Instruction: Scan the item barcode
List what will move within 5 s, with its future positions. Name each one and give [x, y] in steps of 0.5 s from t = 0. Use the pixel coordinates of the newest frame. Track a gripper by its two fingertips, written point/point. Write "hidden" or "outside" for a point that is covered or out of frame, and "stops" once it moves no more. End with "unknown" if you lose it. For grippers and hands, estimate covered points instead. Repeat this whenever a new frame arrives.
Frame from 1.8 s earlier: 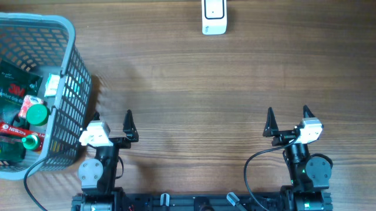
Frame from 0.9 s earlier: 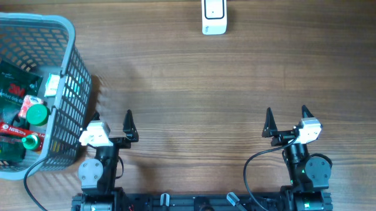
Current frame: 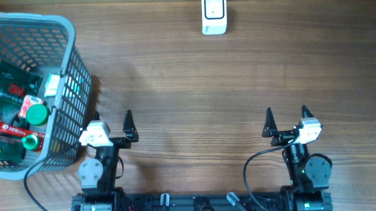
small jar with green lid: [38, 115] [38, 115] hidden hidden [38, 115] [38, 115] [38, 115] [39, 115] [39, 115] [26, 86] [60, 47]
robot's left gripper: [98, 113]/[128, 111] [106, 109]/[136, 111] [90, 98]/[126, 104] [56, 65]/[97, 57] [9, 64]/[45, 38] outside/[4, 89] [25, 130]/[34, 101] [37, 129]/[45, 101] [43, 124]/[49, 106] [16, 97]/[19, 75] [54, 58]/[64, 41]

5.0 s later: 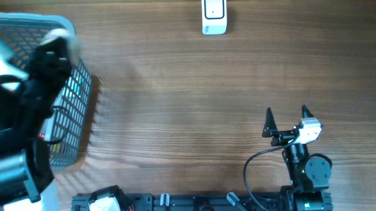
small jar with green lid: [60, 47] hidden hidden [217, 109] stops
robot's left gripper: [54, 58]/[64, 41] [166, 70]/[185, 64] [195, 90]/[212, 98] [208, 100]/[221, 111] [213, 101]/[226, 116] [209, 98]/[227, 119] [148, 48]/[185, 65] outside/[19, 41] [14, 107]/[15, 70] [16, 130]/[3, 92] [10, 143]/outside

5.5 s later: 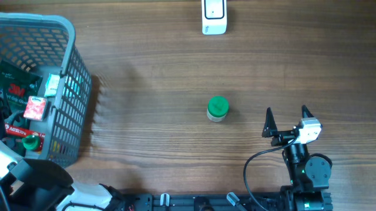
red sauce bottle with yellow label and green cap: [41, 144] [41, 144] [41, 144] [41, 144] [39, 145] [17, 123] [10, 76] [89, 55] [155, 61] [185, 81] [187, 91]
red Nescafe stick sachet: [27, 133] [35, 134] [43, 135] [52, 135] [54, 136] stops
robot's left gripper: [15, 148]/[10, 115] [28, 153]/[26, 123] [42, 160]/[40, 132] [37, 160]/[36, 139] [35, 154]/[34, 142] [5, 131]/[2, 118] outside [71, 62]/[76, 45] [142, 58]/[152, 46] [172, 78]/[178, 66] [180, 97]/[181, 86]

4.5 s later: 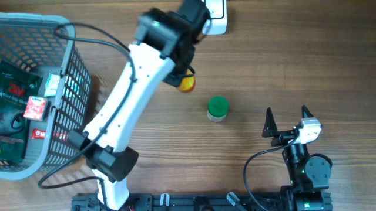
red sauce bottle with yellow label and green cap: [185, 81] [187, 91] [188, 97] stops
robot's left gripper: [172, 78]/[178, 66] [180, 97]/[181, 86] [182, 100]/[183, 87] [182, 107]/[186, 80] [156, 88]/[170, 56] [46, 87]/[43, 41] outside [9, 121]/[5, 87] [28, 122]/[29, 96] [36, 126]/[37, 105] [39, 125]/[40, 106]

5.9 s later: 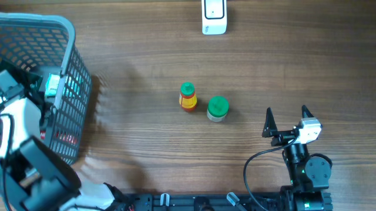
small red and white packet: hidden hidden [41, 66] [124, 83] [182, 114] hidden hidden hidden hidden [198, 127] [198, 127]
robot's left gripper: [33, 112]/[33, 112] [1, 91]/[1, 91] [35, 75]/[35, 75] [123, 91]/[124, 91] [170, 120]/[170, 120] [193, 127]/[193, 127] [192, 127]/[193, 127] [182, 129]/[198, 128] [172, 116]/[204, 115] [81, 64]/[116, 42] outside

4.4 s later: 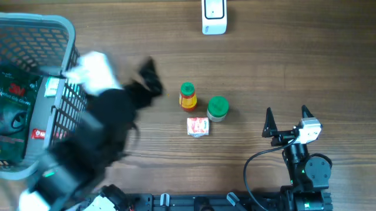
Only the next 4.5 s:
red Nescafe stick sachet: [55, 137] [55, 137] [55, 137] [55, 137] [54, 138] [45, 131] [12, 98] [36, 74] [111, 80] [151, 102]
robot's left gripper: [115, 74]/[151, 60] outside [28, 120]/[32, 96] [44, 138]/[49, 115] [52, 149]/[55, 132] [54, 142]/[54, 142] outside [27, 65]/[27, 65] [121, 72]/[121, 72] [152, 95]/[152, 95]

